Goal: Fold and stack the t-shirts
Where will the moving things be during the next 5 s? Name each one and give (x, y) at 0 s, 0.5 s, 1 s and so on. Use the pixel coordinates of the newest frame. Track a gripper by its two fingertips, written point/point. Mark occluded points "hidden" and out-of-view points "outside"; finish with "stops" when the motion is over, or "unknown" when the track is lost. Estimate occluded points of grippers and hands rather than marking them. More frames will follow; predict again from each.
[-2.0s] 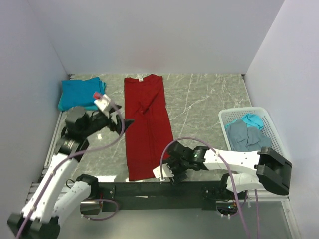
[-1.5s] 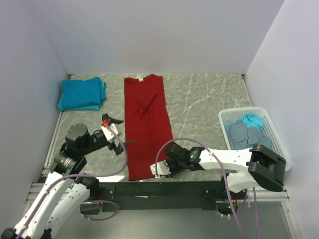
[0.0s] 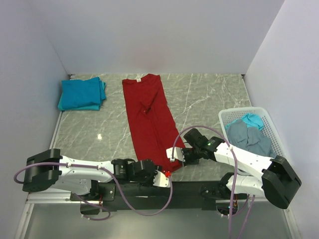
red t-shirt: (152, 123) (152, 123) (152, 122) (150, 117) (149, 112) (149, 109) (149, 109) (149, 109) (149, 109) (149, 109) (155, 119)
robot's left gripper: (156, 171)/(155, 181) (155, 171)/(154, 179) (154, 172)/(154, 172) (146, 144)/(146, 144) (136, 115)/(136, 115) (135, 107)/(136, 108) (119, 85)/(132, 98) (136, 128)/(139, 142) (136, 130)/(138, 140) (136, 132)/(137, 137) (139, 140)/(139, 140)
robot's right gripper: (184, 162)/(184, 162) (184, 162)/(184, 162) (184, 162)/(184, 162) (175, 136)/(175, 136) (162, 108)/(162, 108) (163, 104)/(164, 103) (165, 101)/(169, 94) (173, 136)/(171, 125) (172, 135)/(170, 125) (169, 133)/(168, 124) (170, 133)/(170, 133)

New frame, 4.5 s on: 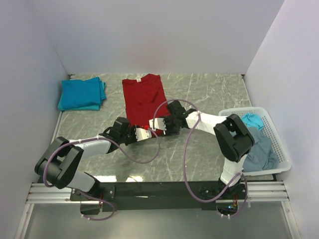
red t-shirt: (149, 109) (155, 119) (161, 130) (163, 130) (162, 123) (161, 119) (161, 118) (161, 118) (161, 118) (162, 118) (137, 111)
robot's left gripper: (136, 132)/(137, 137) (139, 140)/(139, 140) (151, 166)/(151, 166) (146, 130)/(146, 130) (143, 112)/(143, 112) (131, 90)/(142, 97) (122, 92)/(135, 91) (133, 118)/(143, 113) (141, 115)/(147, 112) (147, 113)/(147, 113) (121, 102)/(121, 102)
robot's right gripper: (169, 133)/(168, 124) (170, 133)/(170, 133) (187, 162)/(187, 162) (182, 123)/(182, 123) (175, 104)/(175, 104) (170, 97)/(179, 88) (177, 105)/(184, 99) (181, 125)/(186, 118) (181, 125)/(185, 118) (183, 126)/(186, 119) (184, 126)/(188, 120)

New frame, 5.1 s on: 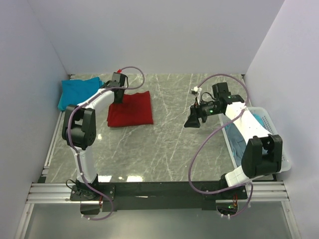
red t-shirt: (131, 110) (117, 100) (107, 92) (103, 88) (101, 85) (99, 83) (95, 82) (93, 84) (90, 87) (85, 89) (83, 90)
robot's left gripper: (115, 101)/(115, 101) (106, 88)/(106, 88) (96, 75)/(96, 75) (94, 70)/(94, 70) (93, 67)/(93, 67) (90, 65)/(90, 65) (84, 64)/(84, 64) (80, 62)/(80, 62) (75, 68)/(75, 68) (55, 79)/(70, 77) (51, 58)/(70, 52)
robot's right gripper: (184, 125)/(188, 119) (186, 123)/(190, 114) (186, 123)/(190, 114) (186, 123)/(190, 114) (186, 123)/(190, 114) (186, 123)/(190, 114) (186, 123)/(190, 114) (186, 123)/(190, 115) (187, 124)/(191, 116) (187, 126)/(191, 118) (191, 122)/(196, 114)

